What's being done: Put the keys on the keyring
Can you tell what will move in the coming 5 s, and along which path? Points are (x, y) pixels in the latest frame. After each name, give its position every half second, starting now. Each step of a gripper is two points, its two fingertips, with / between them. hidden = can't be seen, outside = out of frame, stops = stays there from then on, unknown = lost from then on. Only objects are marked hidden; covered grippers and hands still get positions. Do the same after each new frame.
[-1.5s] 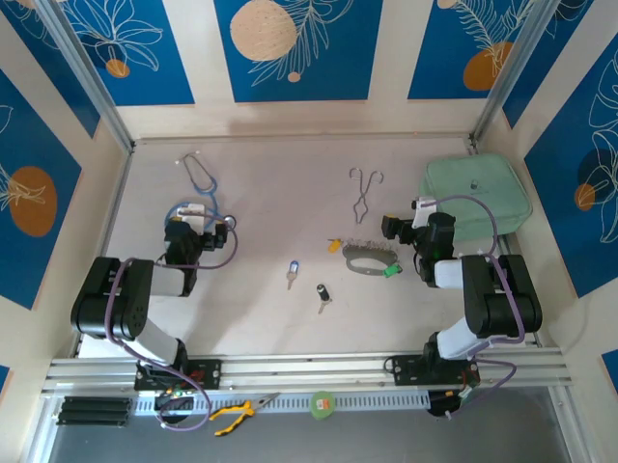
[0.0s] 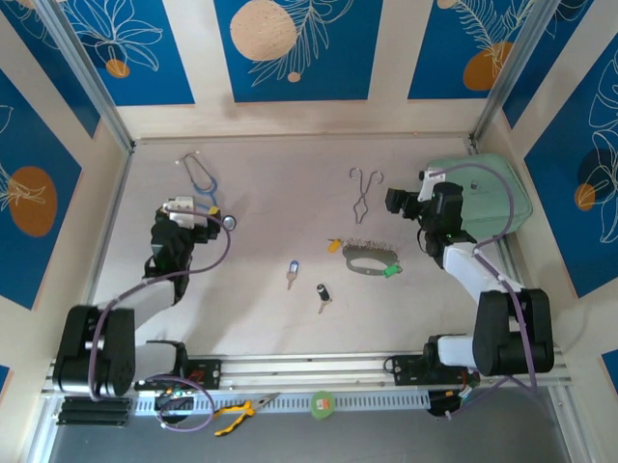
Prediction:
metal keyring plate with yellow and green tags: (369, 258) (369, 258) (369, 258) (369, 258) (369, 258) (369, 257) (365, 256) (344, 256) (324, 255) (317, 263) (317, 263)
robot's left gripper: (175, 207)/(211, 209) (204, 204)/(237, 206) (267, 225)/(294, 229) (279, 231)/(307, 235) (280, 229)/(307, 233) (279, 229)/(306, 233) (274, 225)/(302, 230) (266, 218)/(295, 229) (280, 220)/(294, 237) (293, 244)/(298, 263) (297, 265)/(302, 279)
robot's right gripper: (394, 192)/(424, 193) (373, 230)/(393, 235) (369, 243)/(380, 245) (370, 247)/(375, 249) (368, 245)/(373, 246) (369, 245)/(371, 246) (367, 243)/(367, 243) (343, 244)/(343, 244) (326, 244)/(326, 244) (319, 256)/(319, 256) (322, 261)/(322, 261)

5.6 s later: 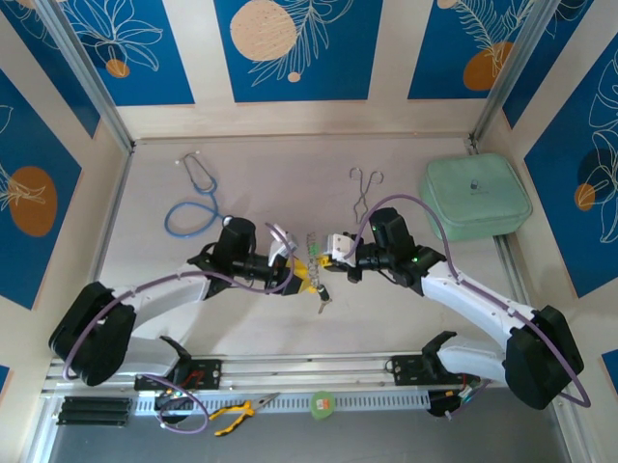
metal keyring plate with yellow and green tags: (313, 262) (310, 263) (310, 263) (309, 266) (307, 268) (313, 266) (316, 278) (317, 284) stops
robot's left gripper: (306, 272)/(309, 282) (309, 273)/(310, 281) (308, 270)/(311, 281) (309, 271)/(309, 273) (304, 266)/(304, 267) (306, 257)/(306, 257) (311, 269)/(311, 270) (310, 285)/(310, 286) (309, 288)/(309, 289) (309, 289)/(309, 289) (302, 279)/(303, 298)
robot's right gripper: (319, 260)/(319, 259) (316, 260)/(316, 260) (316, 261)/(316, 260) (315, 261)/(315, 261) (317, 269)/(318, 254) (327, 274)/(330, 264) (327, 266)/(327, 262) (324, 279)/(324, 271) (320, 292)/(319, 283) (316, 291)/(316, 287) (315, 288)/(315, 288)

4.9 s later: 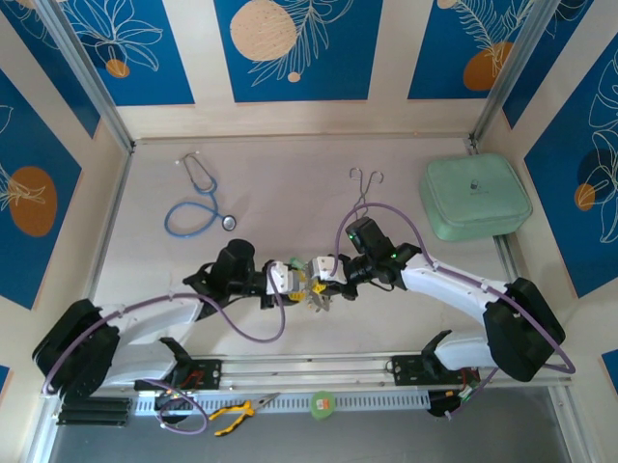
robot's left gripper: (305, 281)/(305, 294) (287, 271)/(295, 287) (289, 272)/(295, 279) (298, 279)/(300, 285) (296, 282)/(298, 288) (295, 287)/(296, 292) (300, 285)/(301, 292) (301, 287)/(302, 291) (303, 286)/(303, 287) stops
robot's right gripper: (315, 288)/(315, 288) (314, 287)/(314, 287) (314, 283)/(314, 282) (315, 279)/(315, 279) (315, 281)/(315, 280) (315, 283)/(315, 283) (315, 285)/(315, 285) (315, 286)/(315, 286) (314, 287)/(314, 286) (325, 288)/(325, 279) (321, 290)/(321, 283)

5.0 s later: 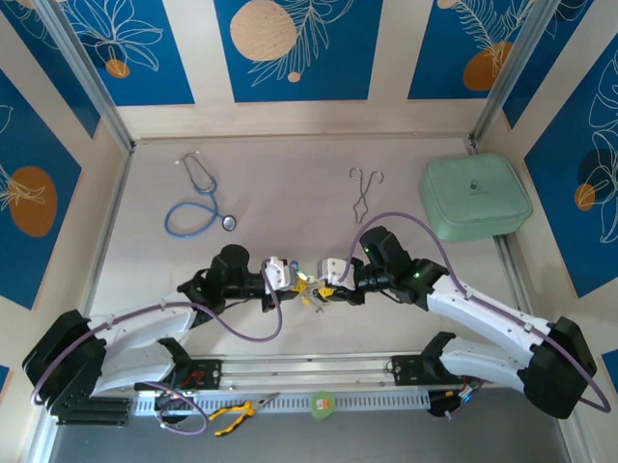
metal keyring plate with yellow and green tags: (310, 291) (309, 291) (308, 291) (306, 292) (304, 294) (303, 295) (303, 295) (302, 293) (300, 290) (297, 288) (294, 286)
robot's left gripper: (305, 286)/(305, 286) (306, 285)/(306, 286) (302, 283)/(303, 289) (296, 289)/(297, 298) (295, 295)/(296, 304) (294, 299)/(295, 307) (295, 302)/(295, 306) (296, 302)/(296, 302) (293, 299)/(293, 300) (292, 299)/(292, 300) (285, 291)/(285, 291)
robot's right gripper: (322, 290)/(321, 284) (314, 288)/(314, 281) (313, 286)/(313, 285) (311, 292)/(311, 292) (307, 301)/(307, 300) (305, 303)/(305, 303) (302, 305)/(301, 305) (309, 296)/(309, 286) (308, 302)/(308, 301) (303, 316)/(303, 315) (316, 280)/(321, 274)

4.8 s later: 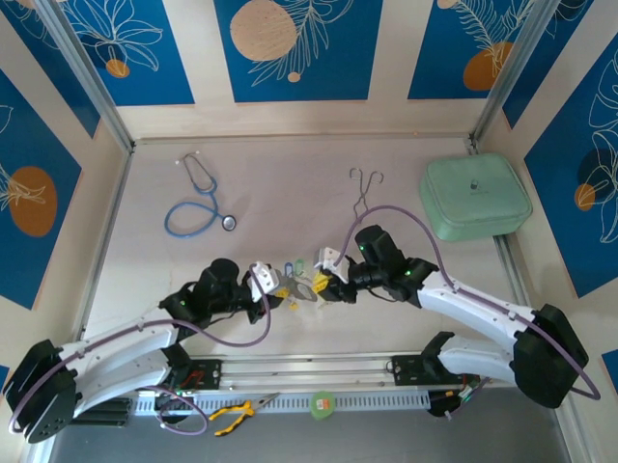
key with black tag: (323, 298) (323, 298) (323, 298) (323, 298) (322, 298) (320, 291) (318, 284) (308, 292) (301, 296) stops
robot's right gripper: (314, 290)/(315, 283) (324, 289)/(332, 285) (329, 305)/(338, 300) (332, 301)/(338, 297) (335, 298)/(335, 298) (328, 285)/(328, 285) (320, 274)/(320, 274) (310, 291)/(310, 290) (303, 294)/(303, 294) (299, 294)/(299, 293) (299, 288)/(299, 288)

